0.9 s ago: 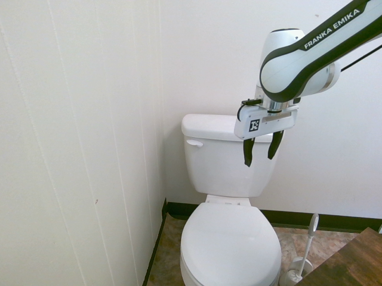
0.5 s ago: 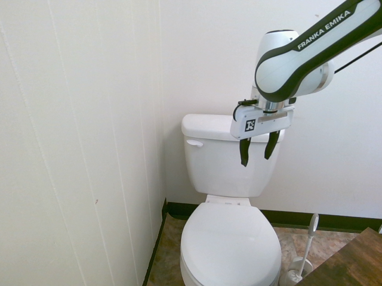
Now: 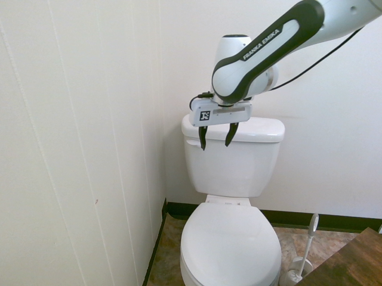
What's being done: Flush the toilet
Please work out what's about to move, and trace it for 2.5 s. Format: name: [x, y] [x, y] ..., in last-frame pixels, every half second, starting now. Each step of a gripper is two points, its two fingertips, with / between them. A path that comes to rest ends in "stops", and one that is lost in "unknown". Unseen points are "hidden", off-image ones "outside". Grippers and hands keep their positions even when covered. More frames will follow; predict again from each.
robot gripper: [204, 150]/[227, 146] [198, 145]/[216, 143] [192, 140]/[205, 140] [190, 138]/[196, 138] [193, 141]/[194, 141] [193, 144]/[194, 144]

